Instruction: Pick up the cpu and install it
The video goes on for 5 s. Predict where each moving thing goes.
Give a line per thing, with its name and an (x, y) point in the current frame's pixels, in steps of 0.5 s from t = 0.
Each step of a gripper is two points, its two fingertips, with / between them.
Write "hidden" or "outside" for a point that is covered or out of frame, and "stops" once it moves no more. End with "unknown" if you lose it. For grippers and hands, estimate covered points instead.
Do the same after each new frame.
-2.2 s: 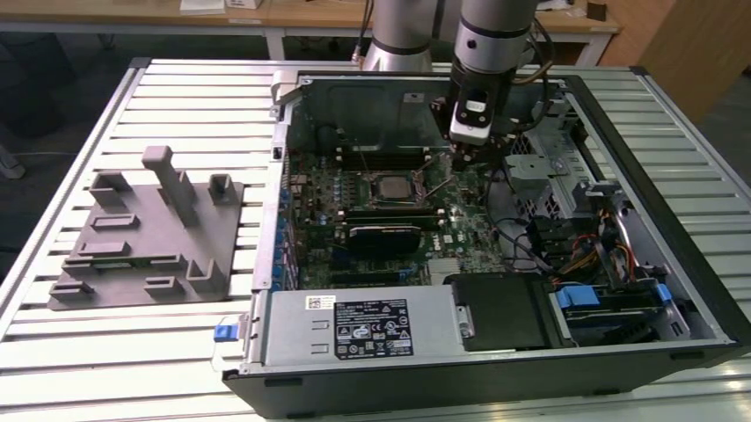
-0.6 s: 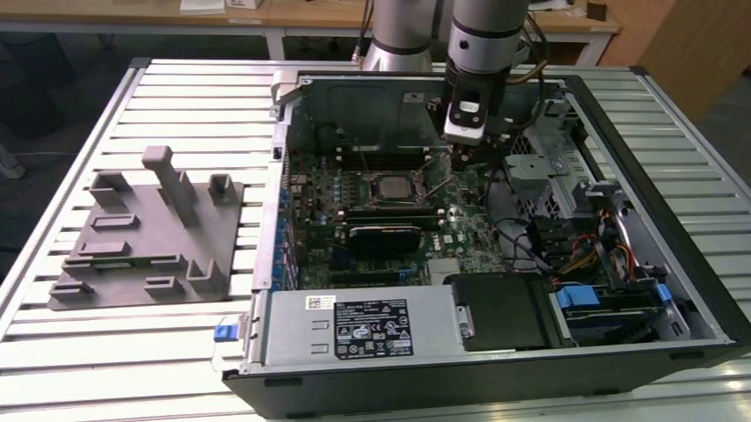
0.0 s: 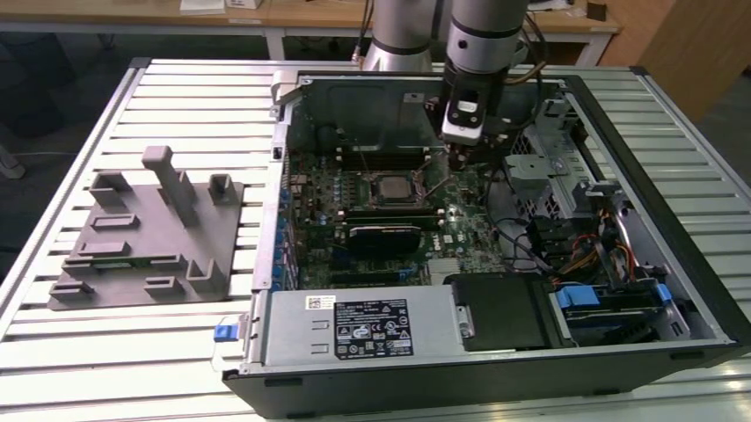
metal CPU socket retention frame: (432, 176) (431, 175) (429, 174) (427, 173) (426, 173) (424, 172) (422, 172) stops
gripper: (452, 171)/(452, 171) (450, 171)/(450, 171) (448, 171)/(448, 171) (446, 171)/(445, 171) (442, 171)/(442, 171) (439, 171)/(439, 171) (437, 171)/(437, 171) (435, 171)/(435, 170) (433, 170)/(432, 170) stops

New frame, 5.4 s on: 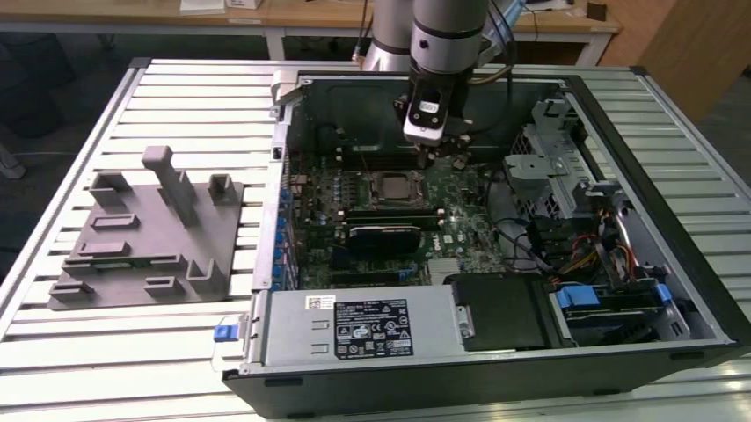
metal CPU socket retention frame: (415, 171) (412, 171) (410, 172) (408, 173) (406, 173) (404, 175) (402, 176) (400, 177) (398, 180) stops
gripper: (424, 170)/(423, 170) (416, 171)/(415, 171) (411, 172)/(411, 172) (410, 172)/(409, 172) (403, 175)/(403, 175) (400, 177)/(400, 177) (395, 179)/(395, 179) (387, 181)/(387, 181) (385, 184)/(384, 183) stops

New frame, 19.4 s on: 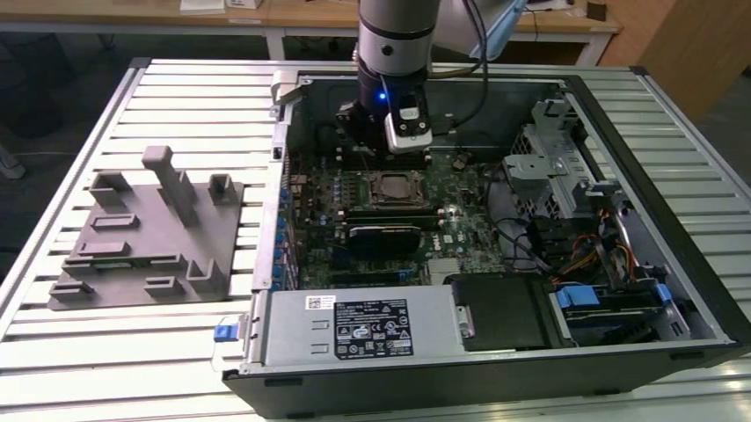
gripper: (380, 172)/(380, 172) (379, 173)/(379, 173) (378, 173)/(378, 173) (378, 173)/(377, 173) (377, 174)/(376, 173) (376, 174)/(376, 174) (374, 175)/(373, 175) (370, 175)/(370, 175) (370, 175)/(370, 175) (370, 173)/(369, 173) (361, 173)/(361, 173)

